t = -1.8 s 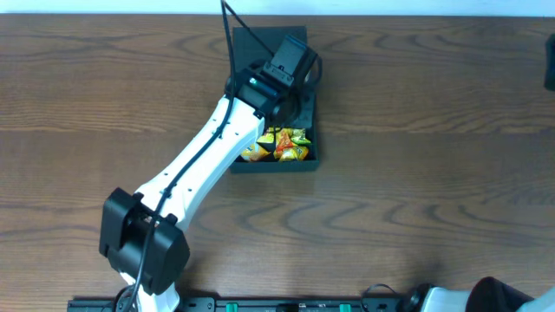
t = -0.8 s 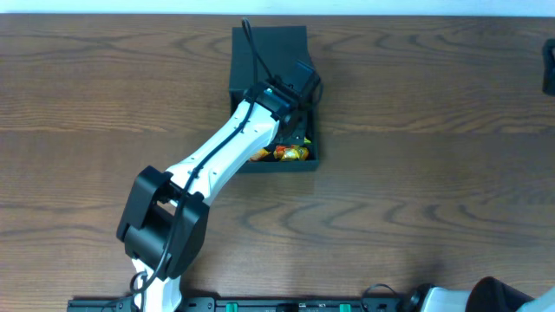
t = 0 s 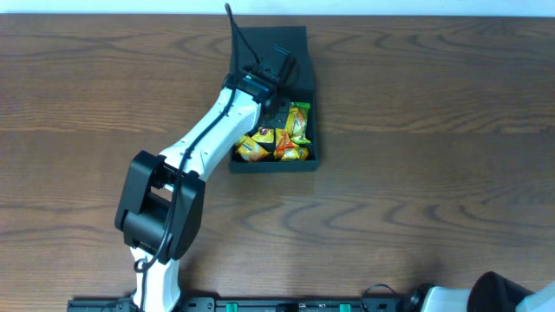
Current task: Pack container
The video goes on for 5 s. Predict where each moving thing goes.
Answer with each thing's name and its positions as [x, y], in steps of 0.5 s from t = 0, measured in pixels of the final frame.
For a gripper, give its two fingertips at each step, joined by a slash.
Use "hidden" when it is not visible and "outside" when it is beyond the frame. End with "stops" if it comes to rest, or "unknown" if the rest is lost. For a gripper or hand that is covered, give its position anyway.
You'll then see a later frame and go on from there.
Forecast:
robot's left gripper: [267, 114]/[268, 115] [279, 100]/[280, 100] [279, 130]/[280, 130] [298, 140]/[299, 140] [302, 153]/[303, 153] [291, 158]/[292, 158] [291, 156]/[291, 157] [281, 158]/[281, 158] [285, 133]/[286, 133] [239, 38]/[242, 39] [161, 32]/[162, 32]

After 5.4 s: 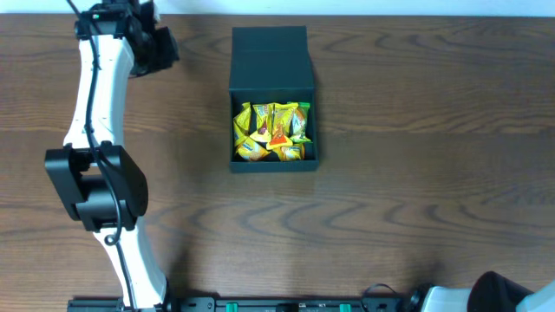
dark green box lid: [271, 58] [271, 58] [271, 58] [271, 58] [271, 58] [271, 58] [272, 57] [273, 55] [274, 48] [275, 42] [274, 47]
robot's left gripper: [173, 62]/[173, 62] [194, 48]/[195, 48] [215, 56]/[215, 56] [217, 65]/[217, 65] [228, 75]/[228, 74] [227, 78]/[227, 78] [232, 76]/[232, 76] [235, 69]/[236, 68] [240, 56]/[240, 56] [241, 53]/[241, 53] [244, 53]/[244, 53]
robot's right gripper: outside outside [326, 15]/[326, 15] [318, 56]/[318, 56] [326, 66]/[326, 66] [320, 71]/[320, 71] [313, 75]/[313, 75] [307, 68]/[307, 68] [304, 54]/[304, 54] [304, 43]/[304, 43] [305, 33]/[305, 33]

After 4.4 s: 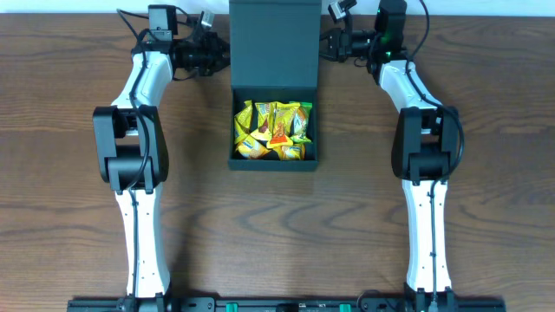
dark green box lid: [275, 42] [274, 46] [273, 55] [273, 78] [273, 104] [273, 128] stops
robot's left gripper: [242, 53]/[242, 53] [243, 53]/[243, 53] [246, 55]/[246, 55] [267, 49]/[267, 49] [260, 38]/[261, 38] [220, 30]/[221, 30] [211, 44]/[212, 44] [231, 139]/[232, 139] [181, 163]/[201, 167] [186, 201]/[195, 205] [163, 236]/[208, 262]
robot's right gripper: [304, 44]/[304, 44] [305, 34]/[305, 34] [292, 37]/[292, 37] [284, 36]/[284, 36] [283, 32]/[283, 32] outside [331, 26]/[331, 26] [333, 114]/[333, 114] [380, 154]/[394, 148] [423, 196]/[438, 192] [400, 215]/[454, 204]

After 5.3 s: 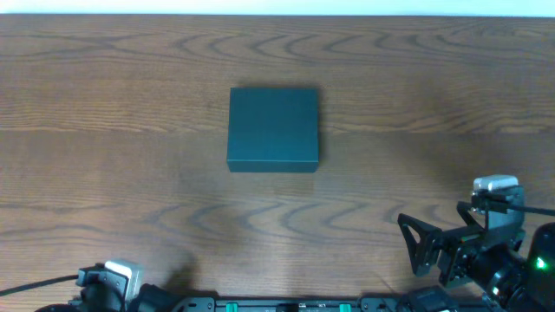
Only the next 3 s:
robot's left gripper: [143, 274]/[190, 293] [125, 262]/[176, 277] [169, 200]/[212, 222] [184, 208]/[221, 228] stops
robot's right gripper: [400, 216]/[454, 204] [400, 216]/[454, 204] [400, 216]/[454, 205] [400, 216]/[454, 205] [400, 216]/[454, 205] [420, 171]/[480, 170] [390, 196]/[436, 197]

